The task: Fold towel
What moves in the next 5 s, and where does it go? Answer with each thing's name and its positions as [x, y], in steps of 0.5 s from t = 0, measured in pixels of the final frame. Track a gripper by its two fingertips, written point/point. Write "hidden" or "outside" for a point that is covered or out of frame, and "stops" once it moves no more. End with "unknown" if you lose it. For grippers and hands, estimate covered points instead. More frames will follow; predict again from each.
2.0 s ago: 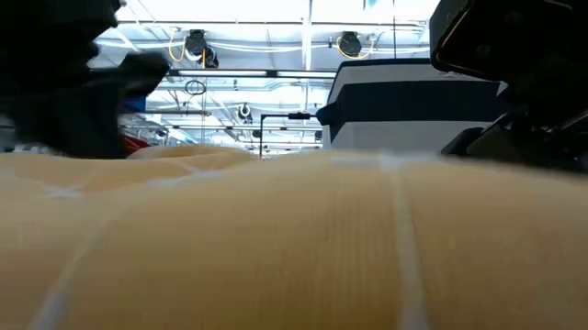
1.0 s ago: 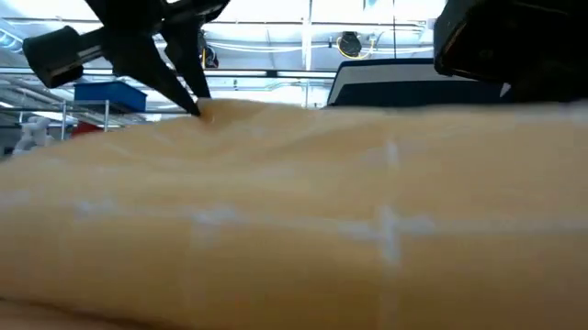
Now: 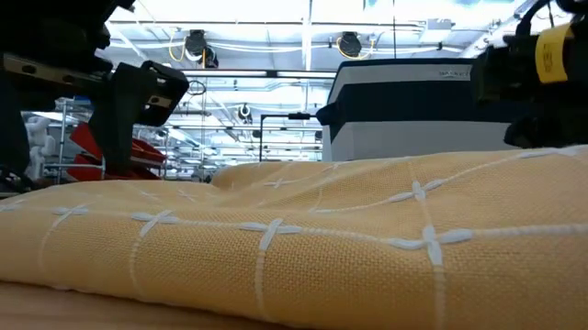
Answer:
yellow checked towel: [326, 238] [326, 239] [333, 240] [340, 240] [345, 240] [348, 241] [359, 241] [373, 240] [381, 240] [388, 239] [404, 237]
robot's left gripper: [121, 165]/[19, 161] [120, 194]/[17, 191] [136, 245]/[41, 254] [129, 262]/[45, 273] [129, 264]/[46, 276] [140, 236]/[68, 244] [176, 181]/[124, 184] [179, 177]/[127, 179] [192, 123]/[125, 108] [248, 148]/[200, 140] [249, 242]/[184, 244]
robot's right gripper: [566, 243]/[539, 236] [576, 262]/[554, 257] [565, 252]/[562, 252] [550, 212]/[537, 216] [547, 214]/[540, 217] [557, 228]/[556, 228] outside outside outside outside outside

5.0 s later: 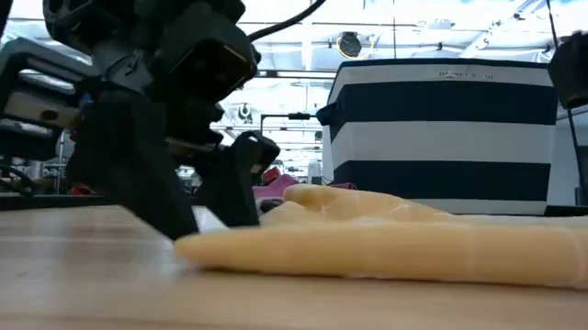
yellow checked towel: [404, 237] [423, 228] [363, 211] [379, 226] [442, 228] [450, 230] stops
robot's left gripper: [249, 242]/[184, 244] [211, 221]/[103, 211] [271, 169]/[250, 178] [224, 186]/[163, 177] [237, 199]/[199, 209] [302, 169]/[293, 164] [308, 179]/[312, 179] [304, 187]/[309, 186] [307, 202]/[314, 203] [307, 204]/[311, 204] [305, 206]/[305, 206]
robot's right gripper: outside outside/[581, 215] [429, 220]/[424, 220] [576, 294]/[545, 283] outside [454, 199]/[446, 200] [456, 265]/[447, 258] [453, 263]/[444, 256] [449, 260]/[440, 254] [449, 261]/[441, 254] [462, 267]/[450, 259]

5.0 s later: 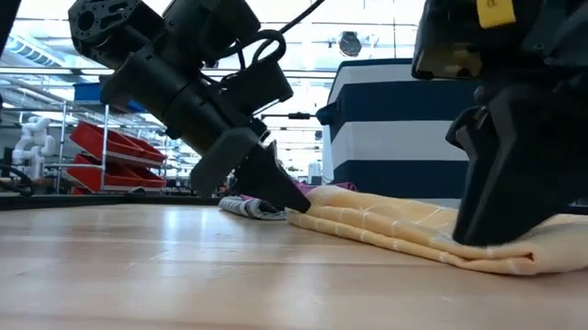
yellow checked towel: [448, 232] [443, 229] [439, 224] [435, 217] [435, 220] [432, 219] [432, 220] [431, 220] [430, 217] [428, 214] [425, 204]
robot's left gripper: [305, 206]/[305, 206] [303, 181]/[303, 181] [310, 158]/[310, 158] [306, 145]/[306, 145] [291, 170]/[291, 170] [278, 182]/[275, 186] [266, 192]/[260, 200] [265, 192]/[259, 200] [264, 193]/[257, 201] [266, 176]/[260, 184] [269, 92]/[251, 92]
robot's right gripper: [462, 267]/[450, 259] [451, 251]/[441, 247] [362, 217]/[374, 219] [386, 234]/[392, 228] [408, 251]/[408, 251] [380, 232]/[380, 229] [376, 221]/[373, 220] [388, 264]/[380, 250] [377, 298]/[374, 280] [405, 274]/[405, 274] [430, 218]/[430, 218]

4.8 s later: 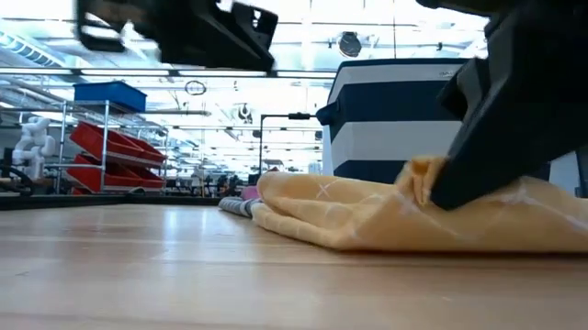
yellow checked towel: [427, 212] [421, 188] [393, 145] [377, 118] [388, 114] [408, 112] [427, 110] [404, 115] [384, 151] [390, 178] [411, 189]
robot's left gripper: [273, 77]/[259, 77] [305, 96]/[270, 104] [309, 46]/[243, 34] [276, 117]/[228, 121] [273, 134]/[252, 139] [282, 97]/[280, 97] [287, 32]/[287, 32] outside [201, 82]/[201, 82] [284, 90]/[284, 90] [320, 106]/[320, 106]
robot's right gripper: [431, 225]/[431, 225] [411, 194]/[411, 194] [327, 52]/[327, 52] outside outside outside outside outside outside [477, 69]/[477, 70] [478, 62]/[478, 62]

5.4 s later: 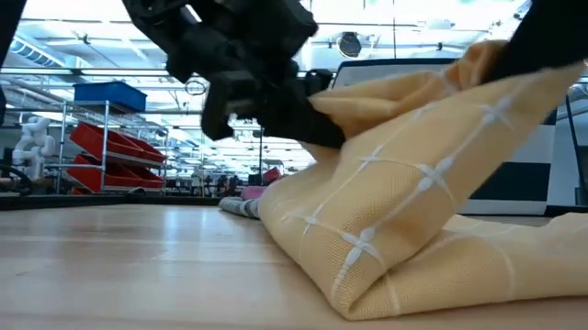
yellow checked towel: [427, 197] [450, 200] [459, 194] [455, 190] [446, 188] [409, 206] [412, 208] [412, 208] [409, 211] [406, 214] [424, 204]
robot's left gripper: [343, 139]/[343, 139] [377, 152]/[377, 152] [385, 160]/[384, 161] [393, 149]/[393, 149] [393, 146]/[393, 146] [390, 152]/[390, 152] [387, 156]/[387, 157] [387, 157]/[387, 157] [386, 160]/[386, 160] [382, 167]/[379, 171] [388, 110]/[380, 125]
robot's right gripper: [495, 119]/[495, 119] [535, 143]/[535, 143] outside outside [573, 284]/[574, 267] [470, 295]/[473, 276] outside [360, 113]/[390, 116] [355, 167]/[376, 159] [372, 162]/[373, 162] [422, 150]/[422, 150]

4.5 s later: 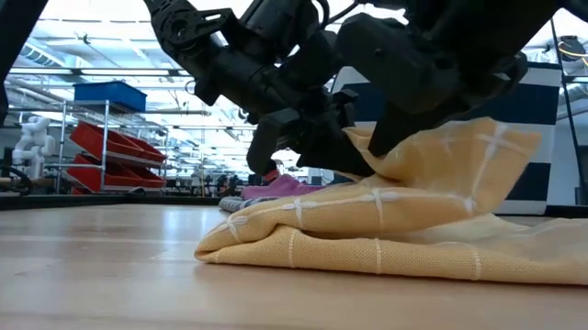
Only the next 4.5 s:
yellow checked towel: [406, 214] [424, 204] [453, 206] [461, 210] [459, 223] [455, 233] stops
robot's left gripper: [382, 167]/[379, 171] [388, 110]/[380, 125] [373, 118]/[350, 131] [384, 185]/[359, 202] [380, 202]/[360, 215] [373, 210]/[352, 223] [375, 208]/[355, 221] [383, 187]/[366, 199] [380, 188]/[355, 200] [360, 175]/[311, 191]
robot's right gripper: [372, 162]/[373, 162] [422, 150]/[422, 150] [469, 157]/[469, 157] [478, 167]/[480, 166] [506, 165]/[507, 165] outside [475, 163]/[491, 158] outside/[561, 191] outside outside

